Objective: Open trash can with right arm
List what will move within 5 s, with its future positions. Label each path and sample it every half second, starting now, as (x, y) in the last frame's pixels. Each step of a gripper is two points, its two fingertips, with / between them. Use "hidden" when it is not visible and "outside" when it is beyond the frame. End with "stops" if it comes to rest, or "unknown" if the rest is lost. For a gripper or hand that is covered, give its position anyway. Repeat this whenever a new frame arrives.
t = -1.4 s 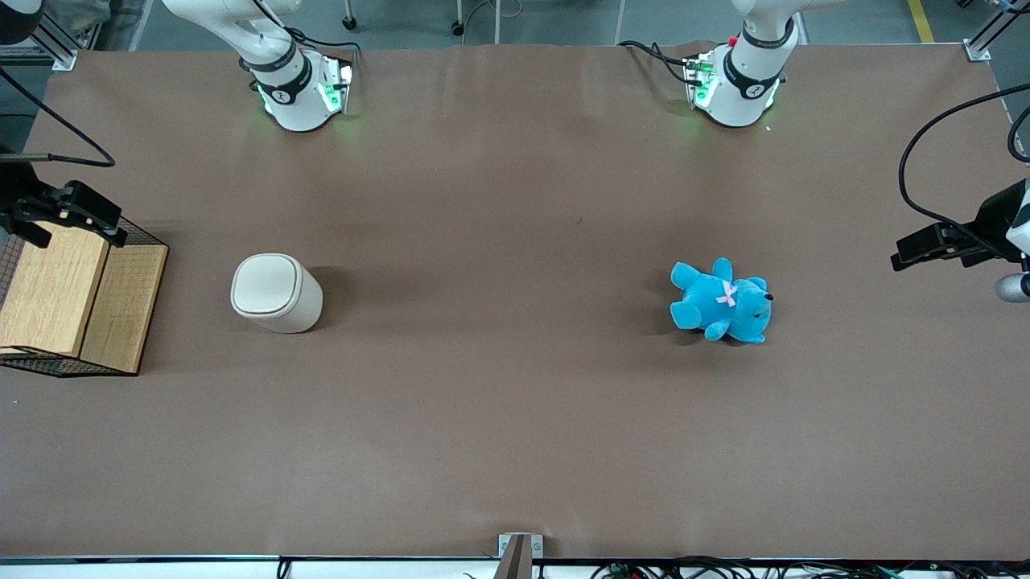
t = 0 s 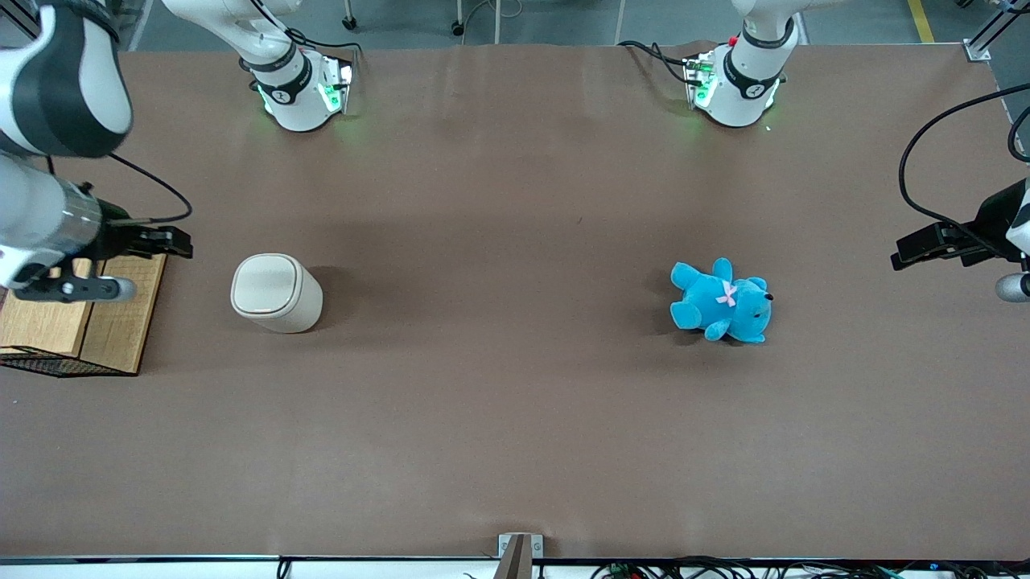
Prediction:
gripper: (154, 253)/(192, 252) (228, 264)/(229, 264) (262, 283)/(263, 283) (271, 282)/(272, 282) (280, 282)/(280, 282) (282, 282)/(283, 282) (284, 283)/(284, 283) (276, 281)/(277, 281) (189, 278)/(215, 277) (61, 276)/(124, 277) (23, 235)/(93, 234)

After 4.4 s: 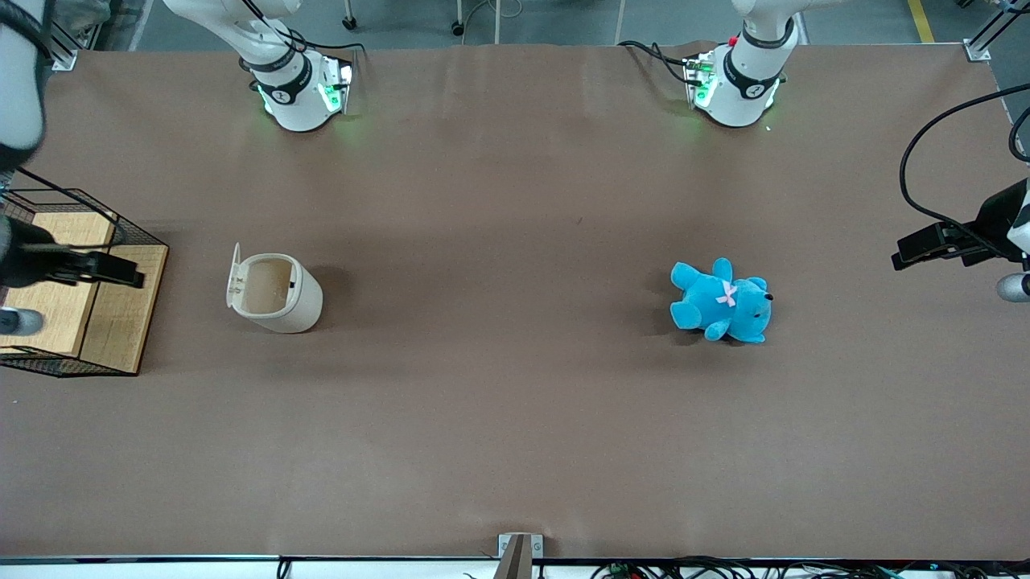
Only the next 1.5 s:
gripper: (84, 280)/(143, 281) (17, 237)/(88, 237) (47, 242)/(113, 241) (50, 236)/(116, 235)

